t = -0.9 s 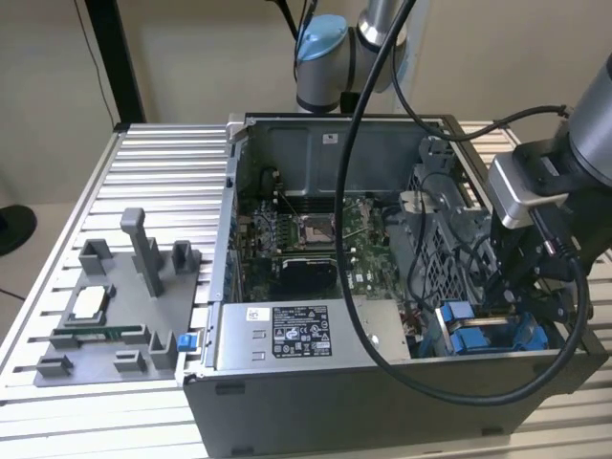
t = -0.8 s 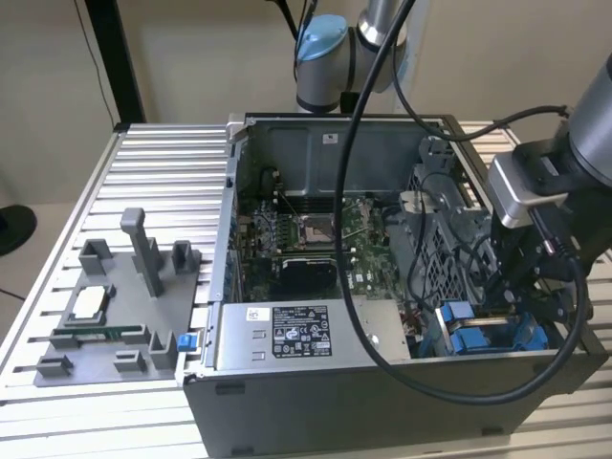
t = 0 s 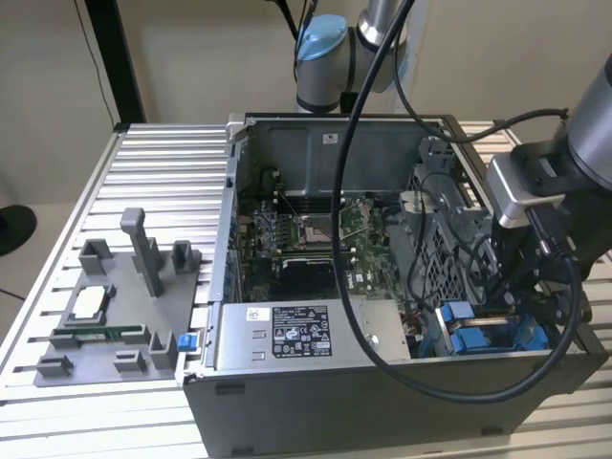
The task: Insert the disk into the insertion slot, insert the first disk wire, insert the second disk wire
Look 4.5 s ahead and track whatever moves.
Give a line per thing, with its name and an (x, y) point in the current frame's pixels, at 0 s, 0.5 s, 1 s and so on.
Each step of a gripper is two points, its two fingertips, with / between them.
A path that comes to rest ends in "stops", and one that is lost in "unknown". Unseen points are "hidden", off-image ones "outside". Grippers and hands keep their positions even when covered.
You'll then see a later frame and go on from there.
black robot gripper: (488, 293)/(494, 302) (487, 294)/(493, 303) (486, 295)/(492, 304) (486, 295)/(492, 305) (485, 296)/(491, 306) (484, 294)/(491, 307) (482, 292)/(491, 308) (485, 284)/(495, 302) (491, 272)/(501, 293) (497, 261)/(506, 284)

